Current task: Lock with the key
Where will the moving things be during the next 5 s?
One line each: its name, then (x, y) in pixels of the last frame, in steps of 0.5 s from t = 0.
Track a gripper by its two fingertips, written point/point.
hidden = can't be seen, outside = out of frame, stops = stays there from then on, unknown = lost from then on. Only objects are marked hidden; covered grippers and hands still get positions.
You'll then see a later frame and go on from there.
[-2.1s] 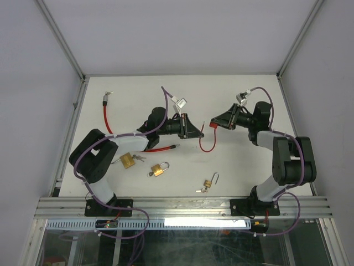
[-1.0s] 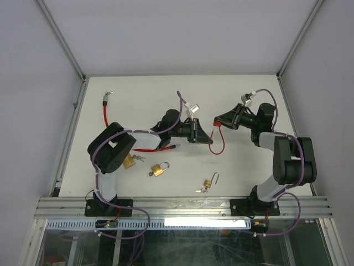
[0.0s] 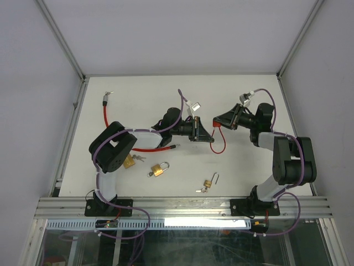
red cable padlock: (218, 136) (218, 136) (218, 135) (218, 135) (218, 133) (219, 131) (219, 129) (218, 127) (218, 125) (219, 124) (222, 124)
robot's left gripper: (214, 140)/(214, 140) (214, 140)/(215, 140) (213, 139)/(213, 139) (213, 138)/(213, 138) (214, 138)/(215, 137) (215, 134)/(216, 134) (216, 129)/(216, 129) (215, 127)/(215, 127) (213, 124)/(213, 124) (215, 121)/(215, 122) (219, 124)/(219, 124)
robot's right gripper: (213, 119)/(213, 120) (213, 119)/(213, 120) (213, 119)/(213, 120) (213, 119)/(213, 120) (213, 118)/(214, 119) (214, 116)/(214, 116) (213, 111)/(214, 111) (213, 109)/(214, 109) (213, 108)/(214, 108) (214, 106)/(215, 105) (215, 106)/(216, 105)

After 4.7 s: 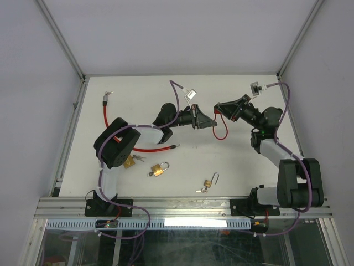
red cable padlock: (220, 124) (222, 125) (221, 124) (219, 124) (220, 124) (222, 124) (225, 125) (228, 127) stops
robot's left gripper: (216, 122)/(216, 122) (220, 124)/(220, 124) (217, 124)/(217, 124) (215, 121)/(216, 121) (218, 122)/(218, 122) (218, 121)/(218, 122) (218, 121)/(218, 122) (225, 125)/(225, 126) (221, 122)/(221, 122) (221, 122)/(221, 122) (225, 124)/(225, 124)
robot's right gripper: (215, 106)/(216, 105) (215, 106)/(216, 105) (215, 107)/(216, 106) (215, 106)/(216, 105) (216, 106)/(217, 106) (217, 107)/(218, 106) (218, 106)/(220, 105) (220, 108)/(221, 107) (222, 106)/(223, 106) stops

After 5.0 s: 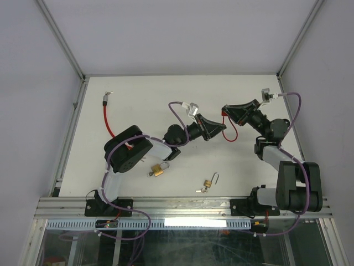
red cable padlock: (228, 125) (227, 125) (230, 124) (230, 123) (229, 125) (231, 127) (233, 127) (234, 128) (235, 126) (233, 125) (237, 123)
robot's left gripper: (225, 124)/(225, 124) (222, 123)/(222, 123) (226, 123)/(227, 123) (227, 121)/(227, 121) (222, 122)/(222, 122) (227, 129)/(227, 129) (231, 129)/(231, 129) (232, 128)/(232, 128) (229, 125)/(229, 125) (227, 121)/(228, 121) (235, 121)/(235, 121)
robot's right gripper: (223, 107)/(224, 106) (223, 107)/(224, 106) (225, 105)/(225, 104) (227, 103)/(227, 102) (229, 105)/(230, 104) (229, 109)/(230, 109) (229, 109)/(229, 109) (228, 109)/(229, 108) (228, 108)/(229, 107) (229, 105)/(230, 105) (231, 103)/(232, 102)

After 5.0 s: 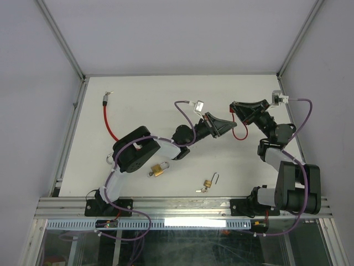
red cable padlock: (238, 123) (233, 124) (235, 126) (238, 126) (236, 126) (231, 127) (230, 128) (230, 130) stops
robot's left gripper: (235, 121)/(235, 121) (228, 121)/(228, 121) (230, 125)/(230, 125) (234, 124)/(234, 124) (232, 120)/(232, 120) (230, 117)/(230, 117) (230, 120)/(231, 120) (229, 123)/(229, 123) (228, 123)/(228, 123) (227, 127)/(227, 127) (228, 127)/(229, 127)
robot's right gripper: (231, 103)/(232, 102) (231, 105)/(232, 104) (231, 107)/(232, 106) (232, 106)/(233, 105) (231, 106)/(232, 105) (229, 108)/(230, 107) (228, 110)/(229, 109) stops

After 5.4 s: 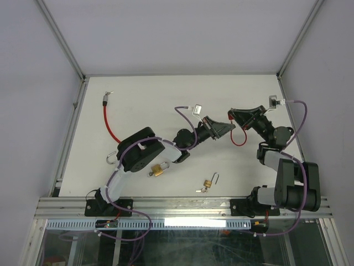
red cable padlock: (237, 129) (241, 125) (240, 125) (242, 122) (236, 119) (229, 118) (222, 125) (215, 133) (211, 145) (204, 144) (203, 146)
robot's left gripper: (234, 125)/(235, 125) (238, 119)/(238, 119) (236, 118)/(236, 118) (240, 114)/(240, 114) (234, 117)/(235, 117) (226, 116)/(226, 117) (219, 124)/(219, 124) (214, 132)/(214, 133) (210, 142)/(210, 143) (204, 144)/(204, 144) (203, 144)/(203, 145)
robot's right gripper: (229, 110)/(230, 109) (234, 106)/(234, 106) (234, 106)/(235, 105) (236, 102)/(237, 101) (233, 106)/(234, 104) (226, 118)/(230, 110) (229, 115)/(234, 105) (230, 118)/(236, 101) (221, 140)/(217, 126) (218, 140)/(214, 129) (215, 140)/(211, 132)

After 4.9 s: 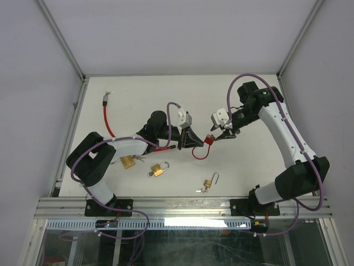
red cable padlock: (204, 146) (203, 147) (202, 148) (202, 148) (201, 146) (201, 145) (201, 145) (200, 147) (201, 144) (200, 140) (198, 137)
robot's left gripper: (203, 144)/(203, 145) (203, 145)/(203, 146) (203, 146)/(203, 147) (202, 146)/(202, 147) (202, 142)/(202, 142) (201, 141)/(201, 142) (201, 142)/(201, 142) (199, 143)/(199, 144) (203, 140)/(203, 140) (200, 135)/(200, 135) (199, 131)/(199, 131)
robot's right gripper: (215, 140)/(211, 132) (213, 140)/(210, 134) (212, 138)/(212, 137) (212, 138)/(212, 138) (210, 136)/(210, 125) (209, 140)/(211, 127) (205, 138)/(205, 134) (204, 139)/(205, 137) (203, 133)/(204, 131) (203, 132)/(203, 130) (203, 129)/(203, 127)

